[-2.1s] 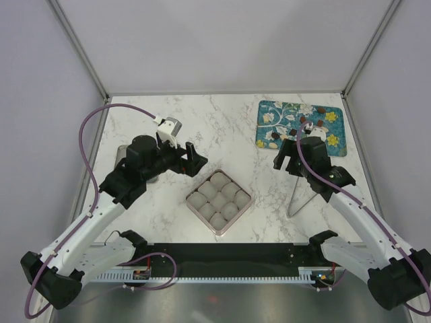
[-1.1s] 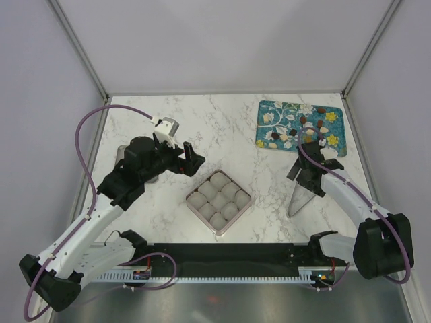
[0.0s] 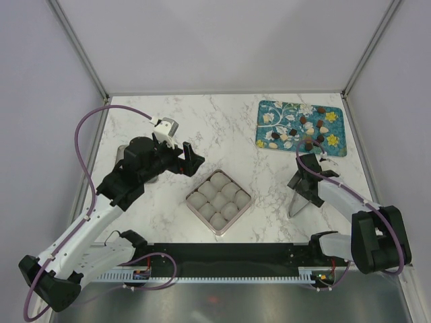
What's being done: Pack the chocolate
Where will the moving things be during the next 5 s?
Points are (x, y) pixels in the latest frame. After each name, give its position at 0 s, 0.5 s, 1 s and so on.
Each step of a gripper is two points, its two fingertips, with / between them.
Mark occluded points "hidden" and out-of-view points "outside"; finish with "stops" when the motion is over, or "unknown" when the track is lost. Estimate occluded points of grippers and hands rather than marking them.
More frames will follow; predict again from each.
metal tongs: (302, 189) (302, 190) (301, 159) (294, 149) (283, 144) (283, 143) (283, 143) (256, 151) (240, 179) (238, 189) (237, 188)
robot's left gripper: (183, 150)/(204, 158) (183, 150)/(203, 157) (183, 150)/(203, 157) (181, 150)/(202, 157) (183, 151)/(203, 158) (183, 151)/(204, 159) (183, 151)/(204, 159) (183, 151)/(203, 159) (169, 156)/(191, 163) stops
robot's right gripper: (296, 188)/(314, 201) (298, 189)/(311, 197) (296, 161)/(308, 166) (289, 149)/(301, 150) (278, 145)/(289, 146) (279, 144)/(290, 144) (280, 146)/(287, 146) (253, 146)/(260, 145) (236, 183)/(242, 181) (234, 191)/(241, 188) (234, 190)/(241, 188)

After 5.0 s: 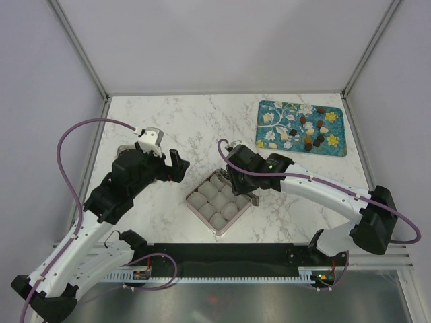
metal tongs: (237, 188) (235, 185) (261, 135) (271, 127) (275, 127) (275, 129) (270, 139) (255, 162) (257, 190) (255, 198) (255, 186)
white rectangular chocolate: (267, 118) (267, 118) hidden hidden (267, 118) (267, 118) hidden hidden hidden (231, 190) (231, 191)
robot's right gripper: (234, 190)/(241, 188) (230, 188)/(241, 185) (251, 139)/(261, 138) (274, 126)/(283, 126) (271, 128)/(279, 127) (272, 131)/(279, 130) (271, 133)/(277, 133) (253, 162)/(258, 160) (254, 196)/(259, 194) (250, 202)/(256, 199) (249, 200)/(257, 197)

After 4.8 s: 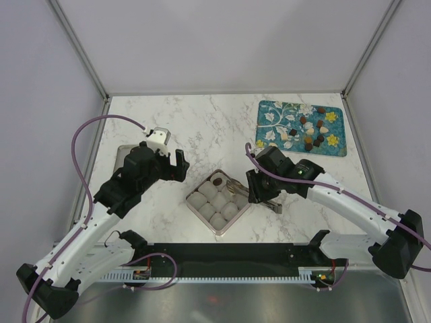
metal tongs: (254, 196) (256, 170) (264, 146) (289, 134) (291, 139) (290, 145) (284, 145) (252, 166) (236, 189) (231, 196) (231, 190)
white square chocolate: (284, 137) hidden hidden hidden hidden hidden hidden hidden (209, 188) (208, 188) (206, 191)
robot's right gripper: (249, 201)/(257, 198) (246, 191)/(254, 188) (263, 146)/(271, 145) (285, 138)/(295, 139) (286, 144)/(296, 145) (286, 149)/(294, 150) (280, 147)/(287, 148) (246, 169)/(253, 167) (229, 200)/(235, 196) (228, 200)/(235, 196) (226, 198)/(234, 194)

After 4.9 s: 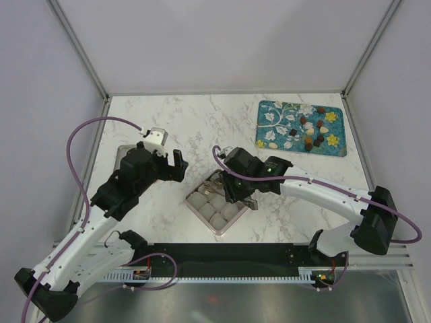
metal tongs: (231, 194) (232, 179) (280, 137) (286, 138) (290, 139) (293, 140) (293, 142) (278, 146) (260, 175) (249, 203) (244, 205)
dark square chocolate: (293, 133) (293, 133) hidden hidden hidden hidden hidden hidden (227, 187) (223, 194) (221, 201)
robot's right gripper: (227, 199)/(235, 195) (228, 183)/(236, 179) (277, 143)/(287, 143) (289, 138)/(299, 140) (288, 139)/(298, 142) (289, 142)/(299, 144) (291, 143)/(298, 144) (280, 142)/(287, 143) (254, 181)/(260, 180) (247, 213)/(252, 210) (240, 209)/(246, 206)

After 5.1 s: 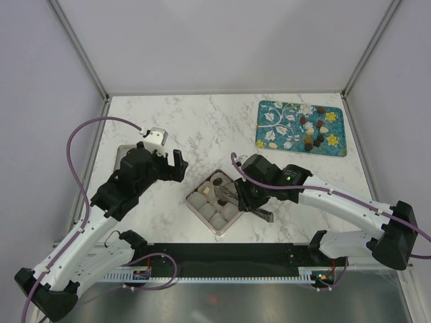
metal tongs: (244, 204) (241, 188) (267, 161) (284, 145) (283, 151) (282, 157) (281, 150) (266, 170) (264, 201) (266, 208) (265, 200)
white oval chocolate: (273, 145) (273, 145) (273, 145) (273, 145) (273, 145) (273, 145) hidden hidden hidden (242, 192) (241, 200)
robot's right gripper: (240, 209)/(247, 205) (237, 192)/(244, 188) (273, 146)/(281, 146) (279, 150)/(288, 150) (279, 156)/(289, 156) (278, 157)/(286, 158) (278, 152)/(284, 153) (261, 168)/(267, 167) (260, 207)/(266, 205) (262, 212)/(269, 209) (260, 203)/(268, 200)

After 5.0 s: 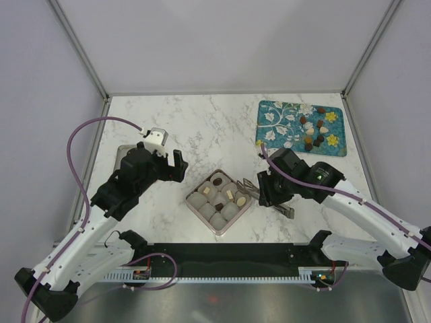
metal tongs: (265, 199) (282, 151) (302, 118) (306, 121) (297, 130) (280, 142) (267, 167) (260, 209) (259, 214) (257, 210) (263, 163)
brown oval chocolate: (303, 120) hidden hidden hidden hidden hidden hidden hidden (231, 207) (229, 212) (229, 213)
robot's right gripper: (260, 203)/(268, 200) (277, 153)/(287, 153) (296, 125)/(307, 126) (302, 126)/(313, 127) (304, 130)/(312, 131) (288, 134)/(295, 134) (260, 177)/(266, 175) (256, 216)/(261, 212) (255, 220)/(261, 216) (253, 219)/(261, 214) (250, 170)/(259, 167)

